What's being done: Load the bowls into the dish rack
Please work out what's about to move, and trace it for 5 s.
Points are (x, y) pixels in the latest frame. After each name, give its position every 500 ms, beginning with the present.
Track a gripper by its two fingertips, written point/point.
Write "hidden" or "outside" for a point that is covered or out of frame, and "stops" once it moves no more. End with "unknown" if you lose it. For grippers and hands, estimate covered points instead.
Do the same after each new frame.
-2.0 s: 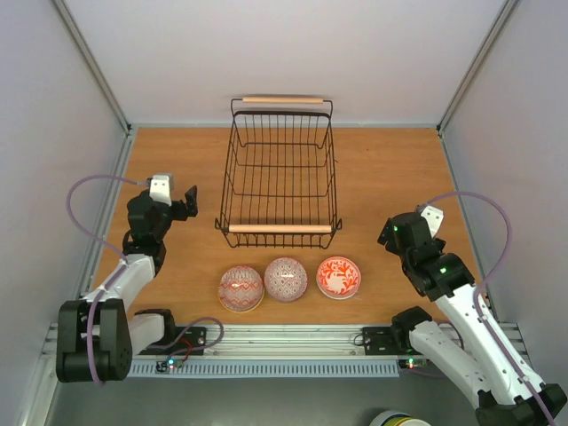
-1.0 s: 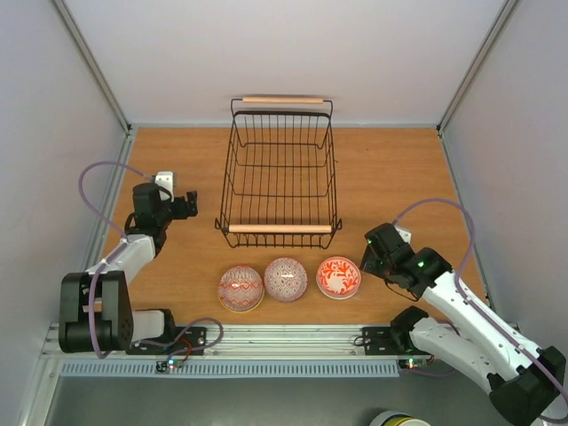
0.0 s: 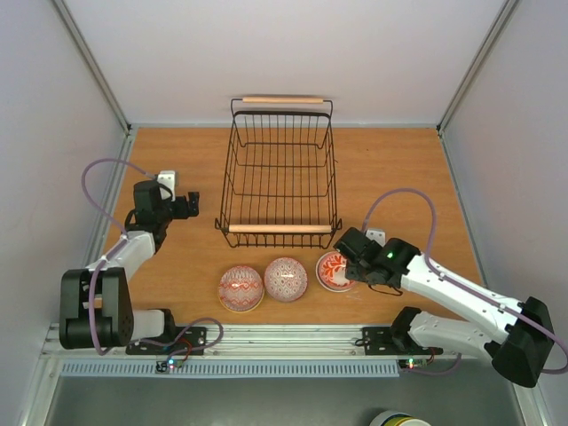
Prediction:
orange floral bowl: (338, 271) (326, 240) (282, 190) (259, 177) (251, 186) (253, 199) (243, 182) (243, 184) (252, 173) (278, 149) (303, 170)
robot's left gripper: (167, 191)/(197, 192) (167, 172)/(199, 179) (194, 139)/(221, 151) (232, 169)/(250, 179) (243, 178)/(244, 178) (247, 187)/(248, 188) (239, 174)/(240, 174) (242, 178)/(242, 178) (241, 178)/(245, 180) (200, 159)/(230, 170) (197, 163)/(228, 174)
robot's right gripper: (356, 262)/(357, 262) (377, 223)/(377, 223) (302, 165)/(302, 165) (271, 160)/(271, 160) (266, 169)/(266, 169) (259, 179)/(284, 167) (256, 190)/(264, 187) (247, 182)/(253, 179) (247, 182)/(255, 180) (261, 145)/(283, 138) (289, 168)/(305, 155)

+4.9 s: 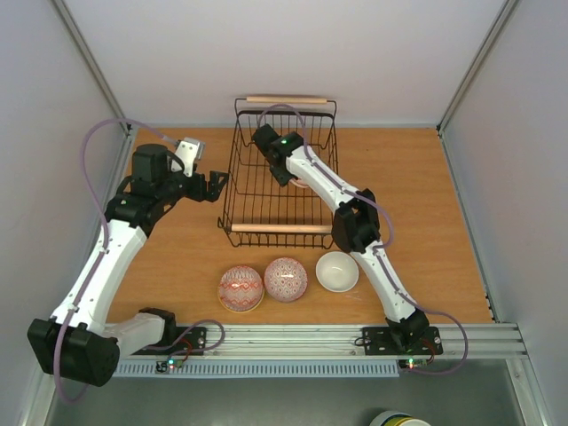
orange floral bowl: (302, 171) (311, 162) (311, 168) stops
beige bowl with white interior: (337, 272) (337, 272) (337, 272) (337, 272) (337, 272) (337, 272) (340, 273) (337, 239) (334, 202) (288, 187) (254, 193)
robot's left gripper: (197, 163)/(227, 174) (199, 164)/(229, 175) (200, 165)/(230, 177) (203, 167)/(232, 178) (207, 169)/(234, 180) (207, 170)/(235, 181) (207, 170)/(235, 181) (207, 170)/(235, 181) (210, 170)/(236, 183) (214, 173)/(240, 187) (217, 174)/(242, 188)
robot's right gripper: (287, 171)/(303, 158) (302, 164)/(315, 150) (290, 170)/(311, 150) (335, 153)/(373, 149) (359, 227)/(388, 233) (347, 263)/(365, 267) (351, 273)/(353, 273) (377, 251)/(379, 251) (378, 199)/(379, 199) (303, 172)/(304, 172) (266, 176)/(267, 175)

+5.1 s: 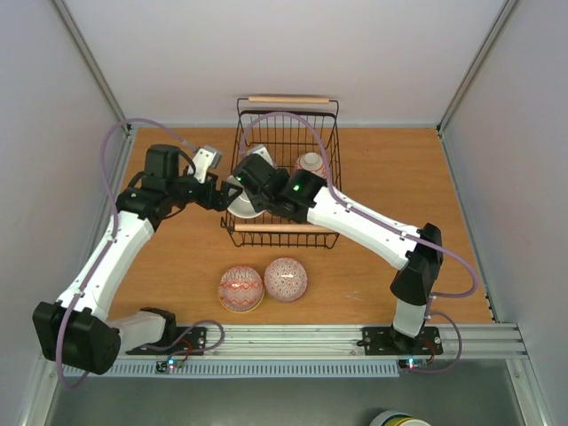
beige bowl with white interior: (246, 195) (239, 194) (240, 204) (237, 207) (233, 205) (239, 190) (259, 160) (267, 151) (266, 152) (267, 143) (268, 145)
robot's left gripper: (218, 175)/(242, 189) (228, 181)/(232, 183) (237, 192)/(238, 193) (235, 193)/(236, 194) (232, 189)/(233, 191) (226, 186)/(233, 193) (217, 176)/(238, 195) stops
robot's right gripper: (260, 178)/(261, 177) (252, 176)/(254, 175) (249, 196)/(281, 175) (248, 209)/(264, 193) (241, 215)/(246, 205) (244, 208)/(249, 202) (252, 153)/(271, 145) (257, 163)/(275, 150) (254, 165)/(265, 148) (260, 153)/(270, 136) (263, 155)/(273, 138)

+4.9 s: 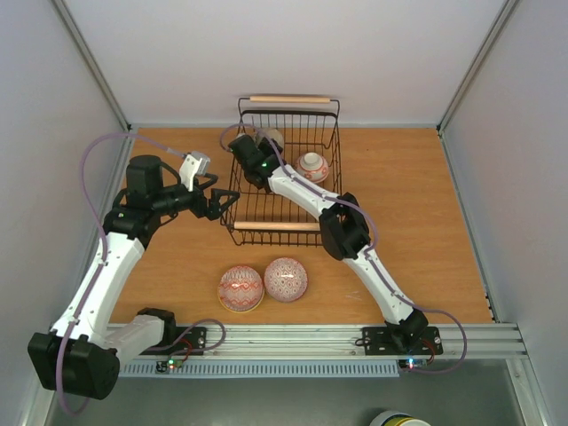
robot's right gripper: (262, 154)/(272, 138) (264, 163)/(281, 142) (270, 175)/(289, 152) (282, 162)/(310, 147) (275, 234)/(287, 223) (287, 264)/(298, 255) (292, 266)/(302, 259) (293, 265)/(299, 260) (295, 263)/(298, 260) (299, 261)/(304, 258) (300, 259)/(303, 257)

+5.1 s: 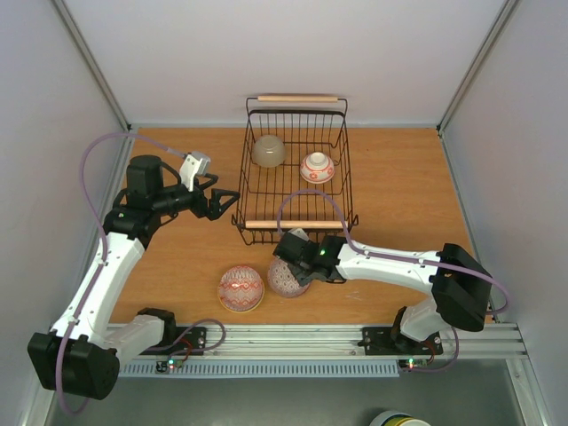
patterned bowl with dotted exterior: (289, 276) (290, 269) (290, 262) (288, 226) (276, 211) (262, 204) (250, 205) (250, 211) (251, 218) (250, 220) (255, 210)
robot's left gripper: (218, 175)/(239, 193) (218, 175)/(239, 194) (221, 176)/(241, 196) (232, 183)/(249, 206) (236, 185)/(252, 209) (234, 183)/(252, 200) (243, 191)/(244, 192) (247, 195)/(248, 196) (251, 203)/(251, 205) stops
robot's right gripper: (300, 259)/(303, 258) (305, 256)/(305, 255) (306, 248)/(306, 248) (307, 207)/(307, 207) (288, 180)/(288, 180) (277, 182)/(277, 182) (260, 181)/(260, 181) (261, 202)/(289, 179) (261, 217)/(276, 197) (254, 227)/(261, 212) (255, 223)/(260, 214)

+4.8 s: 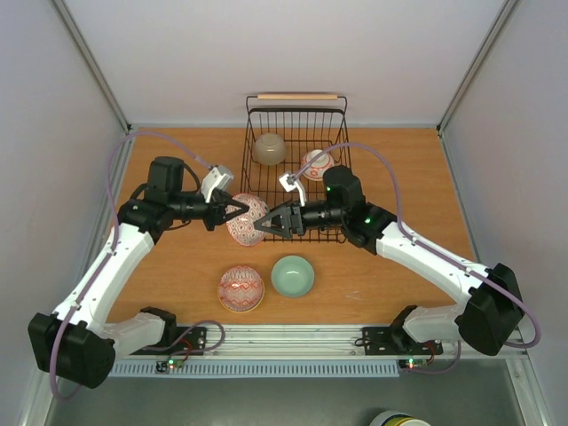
patterned bowl with dotted exterior: (248, 219) (270, 190) (292, 164) hidden (281, 173) (281, 175) (281, 179) stops
robot's left gripper: (248, 205)/(248, 206) (236, 185)/(251, 213) (229, 178)/(248, 203) stops
robot's right gripper: (255, 223)/(259, 215) (267, 193)/(280, 184) (274, 168)/(294, 159) (270, 162)/(289, 150) (276, 170)/(289, 155) (277, 171)/(289, 155) (273, 181)/(290, 158) (265, 164)/(291, 144) (301, 170)/(335, 163) (306, 229)/(327, 224) (299, 264)/(315, 258)

